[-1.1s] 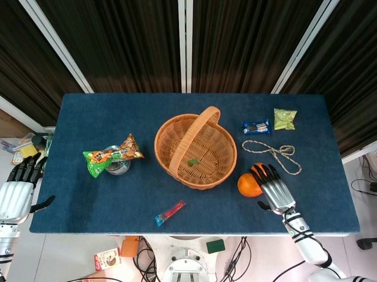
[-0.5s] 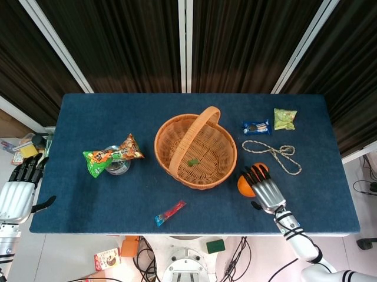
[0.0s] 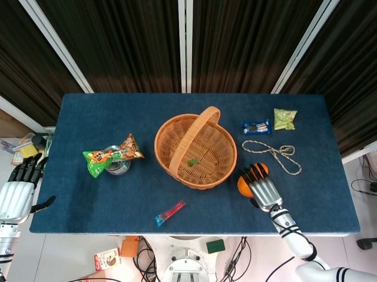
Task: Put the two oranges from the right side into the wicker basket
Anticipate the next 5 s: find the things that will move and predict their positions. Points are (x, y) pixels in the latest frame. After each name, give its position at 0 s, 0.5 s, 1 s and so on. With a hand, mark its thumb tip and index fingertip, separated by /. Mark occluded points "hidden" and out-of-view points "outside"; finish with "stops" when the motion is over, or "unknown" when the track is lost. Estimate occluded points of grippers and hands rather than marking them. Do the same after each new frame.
large orange: (250, 185) (250, 186) (255, 178) (228, 162) (202, 153) (187, 149) (178, 149) (182, 151) stops
right robot hand: (251, 199)/(240, 172) (251, 198)/(242, 176) (257, 193)/(247, 166) (230, 175)/(219, 151) (203, 165)/(193, 142) (191, 161)/(181, 137) (194, 162)/(182, 136) (230, 171)/(221, 139) (259, 182)/(252, 149) (261, 185)/(255, 160) (255, 179)/(251, 162)

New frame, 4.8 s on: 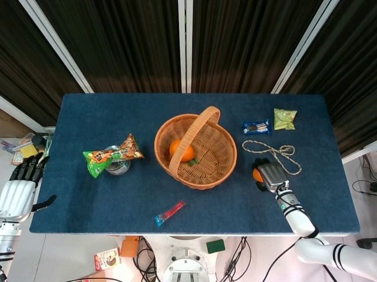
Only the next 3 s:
small orange: (262, 173) (257, 166) (222, 160) hidden (201, 165) stops
right robot hand: (257, 183)/(253, 166) (251, 174)/(247, 157) (216, 167)/(210, 151) (201, 171)/(193, 155) (213, 173)/(202, 148) (262, 176)/(260, 146) (317, 192)/(325, 156)

